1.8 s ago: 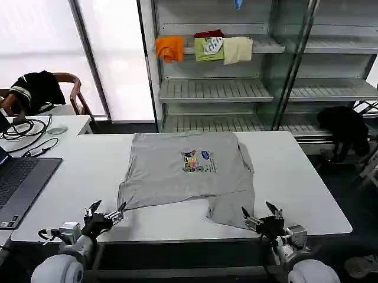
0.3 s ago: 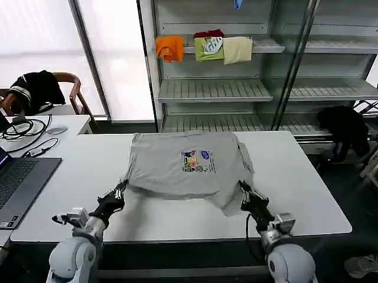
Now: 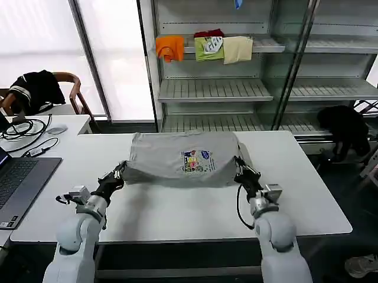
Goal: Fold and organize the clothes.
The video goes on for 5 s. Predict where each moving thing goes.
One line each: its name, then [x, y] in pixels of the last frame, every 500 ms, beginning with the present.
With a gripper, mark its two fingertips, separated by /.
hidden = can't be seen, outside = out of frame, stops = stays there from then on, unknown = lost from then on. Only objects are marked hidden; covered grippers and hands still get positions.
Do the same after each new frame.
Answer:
robot's left gripper: [124, 158]/[124, 158] [127, 156]/[127, 156] [120, 157]/[137, 155] [118, 156]/[136, 156] [121, 166]/[139, 168] [130, 171]/[131, 171] [131, 173]/[131, 173] [131, 172]/[131, 172] [130, 174]/[130, 174] [129, 174]/[129, 174] [126, 176]/[126, 176]
robot's right gripper: [231, 143]/[231, 143] [225, 136]/[225, 136] [217, 130]/[234, 130] [219, 125]/[236, 125] [228, 150]/[246, 149] [248, 164]/[248, 164] [249, 165]/[249, 165] [249, 166]/[254, 165] [246, 162]/[246, 162] [243, 168]/[243, 168] [250, 169]/[250, 169]

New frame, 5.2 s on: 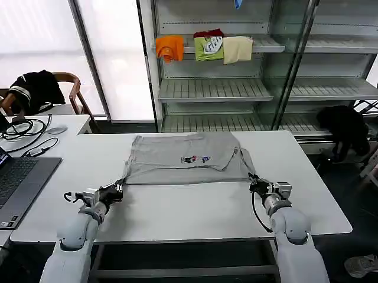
gray printed shirt: [188, 160] [188, 172] [185, 187] [181, 190] [181, 191] [181, 191] [181, 191] [181, 191] [180, 190] [178, 189] [176, 191]
robot's left gripper: [124, 179]/[124, 179] [115, 193]/[115, 193] [98, 210]/[115, 211] [83, 207]/[107, 207] [96, 167]/[119, 168] [115, 150]/[133, 151] [126, 156]/[128, 156] [129, 160]/[129, 160] [131, 161]/[131, 161] [126, 149]/[126, 149] [121, 160]/[121, 160]
robot's right gripper: [251, 175]/[251, 175] [250, 198]/[250, 198] [238, 217]/[259, 214] [242, 200]/[265, 198] [229, 153]/[248, 152] [212, 145]/[229, 144] [213, 141]/[229, 140] [220, 147]/[220, 147] [220, 145]/[220, 145] [219, 139]/[219, 139] [227, 161]/[227, 161]

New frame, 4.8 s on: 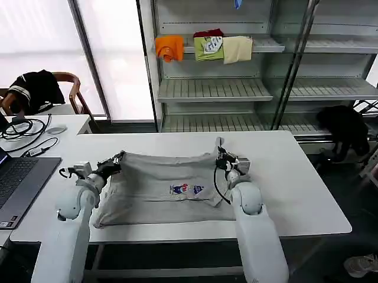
gray printed shirt: [177, 188] [175, 195] [175, 201] [176, 201] [178, 201] [179, 201] [150, 197] [104, 191] [109, 191] [126, 194] [131, 195]
robot's left gripper: [123, 153]/[123, 153] [121, 170]/[121, 170] [114, 178]/[123, 178] [107, 184]/[125, 186] [111, 194]/[111, 194] [118, 198]/[118, 198] [107, 190]/[107, 190] [33, 163]/[33, 163] [83, 157]/[83, 157] [133, 173]/[153, 181] [148, 167]/[168, 172]
robot's right gripper: [220, 150]/[220, 150] [233, 171]/[233, 171] [223, 181]/[243, 178] [235, 186]/[256, 183] [244, 171]/[266, 170] [245, 164]/[267, 163] [244, 162]/[265, 161] [238, 165]/[259, 164] [243, 171]/[264, 171] [243, 174]/[263, 174] [241, 175]/[261, 174]

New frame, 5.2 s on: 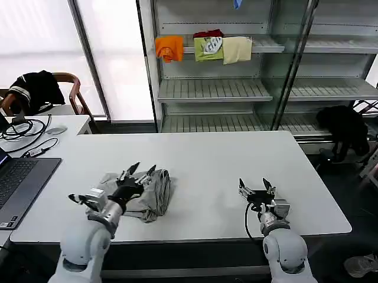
gray printed shirt: [132, 195] [132, 195] [132, 195] [133, 194] [133, 194] [93, 179] [43, 160] [87, 184] [127, 182] [152, 183] [156, 185]
robot's left gripper: [136, 163]/[156, 165] [84, 174]/[105, 174] [86, 183]/[106, 182] [104, 189]/[104, 189] [109, 187]/[109, 187] [56, 162]/[57, 162] [20, 127]/[21, 127] [112, 174]/[112, 174] [151, 167]/[152, 168] [176, 169]/[194, 173] [175, 155]/[195, 160]
robot's right gripper: [241, 175]/[261, 175] [238, 176]/[258, 175] [238, 177]/[258, 176] [239, 177]/[259, 177] [241, 177]/[261, 176] [239, 177]/[259, 176] [241, 181]/[261, 181] [249, 184]/[269, 184] [248, 184]/[268, 183] [242, 182]/[262, 181] [218, 177]/[237, 177]

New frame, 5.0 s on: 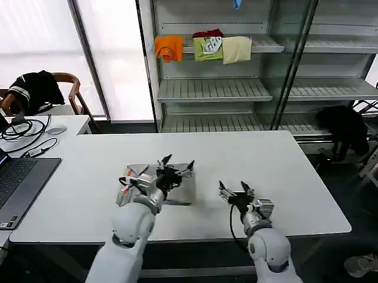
gray printed shirt: [156, 185] [156, 185] [156, 185] [162, 184] [178, 183] [197, 182] [206, 182] stops
robot's left gripper: [175, 155]/[195, 160] [130, 153]/[150, 156] [114, 154]/[135, 156] [106, 157]/[127, 158] [105, 157]/[126, 159] [102, 158]/[123, 159] [102, 159]/[122, 159] [98, 161]/[119, 162] [92, 169]/[112, 168] [92, 174]/[112, 173] [93, 173]/[113, 171]
robot's right gripper: [218, 177]/[237, 177] [188, 175]/[196, 176] [184, 177]/[184, 177] [188, 172]/[188, 172] [213, 174]/[213, 174] [228, 173]/[228, 173] [226, 175]/[242, 176] [240, 173]/[260, 169] [253, 170]/[273, 164] [259, 170]/[280, 164] [266, 173]/[288, 167]

